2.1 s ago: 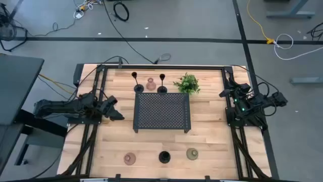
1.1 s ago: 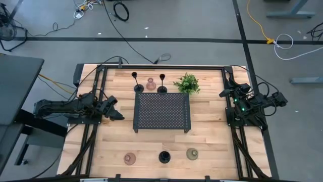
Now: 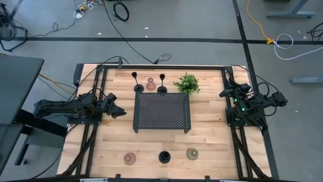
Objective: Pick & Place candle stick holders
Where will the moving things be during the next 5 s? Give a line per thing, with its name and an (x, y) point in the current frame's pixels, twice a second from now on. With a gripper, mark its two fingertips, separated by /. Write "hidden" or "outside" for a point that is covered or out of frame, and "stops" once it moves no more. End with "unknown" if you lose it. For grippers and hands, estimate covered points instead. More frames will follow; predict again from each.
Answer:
robot's left gripper: (127, 113)/(125, 111) (128, 108)/(126, 105) (129, 105)/(127, 103) (127, 91)/(128, 96) (120, 84)/(124, 88) (127, 81)/(131, 85) (135, 77)/(139, 82) (136, 76)/(140, 80) (137, 76)/(138, 77) (136, 75)/(136, 75) (132, 70)/(132, 70)

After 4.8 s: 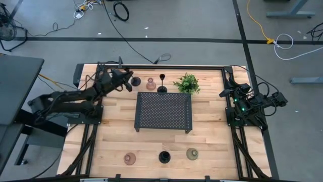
black candlestick holder: (133, 77) (133, 88) (144, 107) (158, 106) (163, 99) (166, 96) (166, 96) (166, 96) (166, 96) (166, 96) (163, 93)
robot's left gripper: (133, 71)/(133, 71) (135, 83)/(135, 83) (147, 104)/(147, 104) (162, 103)/(162, 103) (168, 97)/(168, 97) (171, 92)/(171, 92) (172, 92)/(172, 92) (172, 93)/(172, 93) (169, 92)/(169, 94) (168, 90)/(168, 92) (164, 84)/(164, 86)

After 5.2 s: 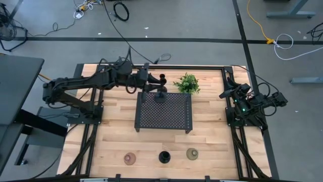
black candlestick holder: (161, 92) (168, 95) stops
robot's left gripper: (163, 83)/(163, 86) (168, 86)/(168, 89) (168, 87)/(168, 89) (166, 83)/(166, 87) (159, 81)/(160, 87) (153, 78)/(155, 82) (156, 77)/(158, 82) (161, 77)/(163, 82) (163, 76)/(164, 81) (163, 76)/(163, 77) (162, 74)/(162, 74)

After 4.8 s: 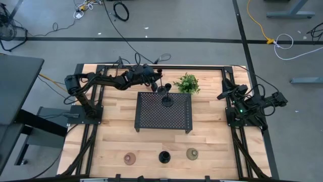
black candlestick holder: (161, 83) (154, 78) (148, 90) (148, 96) stops
robot's left gripper: (162, 75)/(163, 76) (156, 69)/(156, 69) (151, 79)/(151, 80) (152, 91)/(152, 92) (152, 87)/(152, 88) (151, 88)/(151, 89) (151, 86)/(151, 91) (146, 86)/(146, 94) (135, 91)/(135, 99) stops
robot's right gripper: (222, 79)/(226, 78) (224, 79)/(227, 78) (224, 79)/(227, 79) (224, 79)/(227, 79) (223, 79)/(227, 79) (223, 80)/(226, 79) (223, 80)/(226, 79) (223, 80)/(226, 79) (207, 99)/(207, 95) (195, 120)/(195, 116) (185, 146)/(183, 142)

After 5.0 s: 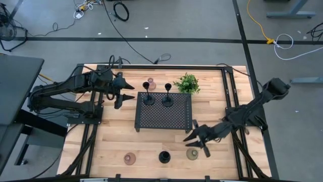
black candlestick holder: (165, 157) (165, 157) (165, 157) (165, 157) (165, 158) (168, 158) (174, 146) (181, 121) (183, 105) (184, 99) (184, 97)
robot's right gripper: (185, 146)/(183, 142) (175, 153)/(174, 148) (169, 156)/(168, 150) (165, 160)/(164, 154) (163, 161)/(162, 157) (163, 158)/(163, 158) (170, 147)/(170, 147) (181, 117)/(181, 117) (178, 101)/(178, 101) (185, 93)/(185, 93) (185, 88)/(185, 88)

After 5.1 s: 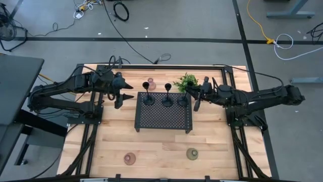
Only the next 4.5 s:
robot's left gripper: (134, 89)/(134, 96) (134, 89)/(134, 96) (134, 89)/(134, 96) (133, 85)/(134, 92) (132, 78)/(136, 85) (138, 73)/(141, 79) (147, 74)/(149, 81) (149, 75)/(151, 82) (150, 79)/(151, 84) (152, 77)/(153, 81)
robot's right gripper: (184, 88)/(184, 88) (181, 90)/(182, 89) (180, 93)/(182, 88) (180, 95)/(183, 86) (183, 94)/(187, 84) (189, 98)/(192, 88) (191, 102)/(194, 92) stops

